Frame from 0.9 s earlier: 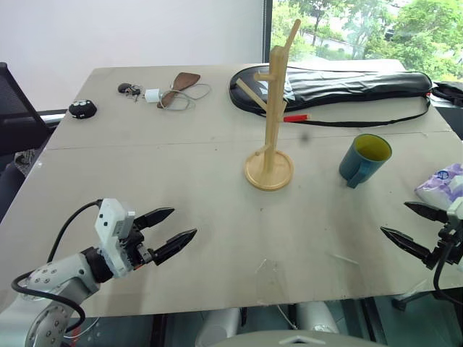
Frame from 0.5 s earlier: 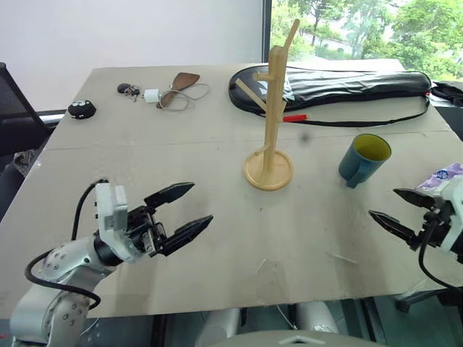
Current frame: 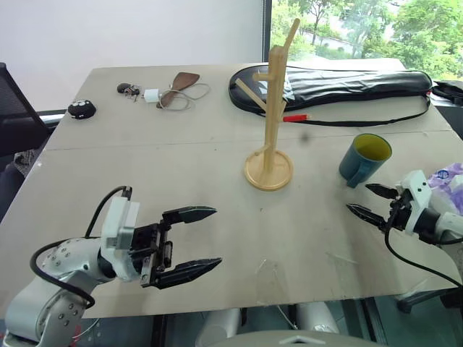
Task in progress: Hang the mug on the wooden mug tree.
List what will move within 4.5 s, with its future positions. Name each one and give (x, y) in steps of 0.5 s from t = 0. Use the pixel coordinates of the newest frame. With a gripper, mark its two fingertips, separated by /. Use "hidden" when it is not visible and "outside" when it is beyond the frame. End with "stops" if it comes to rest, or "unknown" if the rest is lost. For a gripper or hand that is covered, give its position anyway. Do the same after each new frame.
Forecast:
teal mug with yellow interior: (365, 160) (365, 160) (364, 160) (362, 163) (373, 139) (360, 107) (337, 100) (316, 100) (310, 124) (309, 134)
wooden mug tree: (272, 119) (271, 119) (271, 119) (271, 119) (271, 119) (271, 119) (271, 119) (272, 119) (283, 119) (286, 119)
left gripper: (216, 210)/(222, 260) (218, 212)/(224, 261) (218, 213)/(226, 262) (216, 215)/(224, 265) (215, 204)/(225, 252) (207, 187)/(222, 236) (194, 191)/(214, 236) (185, 194)/(208, 237) (184, 190)/(208, 232) (196, 193)/(217, 229)
right gripper: (365, 186)/(346, 205) (358, 184)/(342, 198) (352, 182)/(339, 192) (339, 181)/(336, 184) (344, 161)/(341, 164) (331, 140)/(328, 143) (311, 136)/(308, 139) (296, 135)/(293, 140) (297, 125)/(288, 148) (339, 142)/(323, 170)

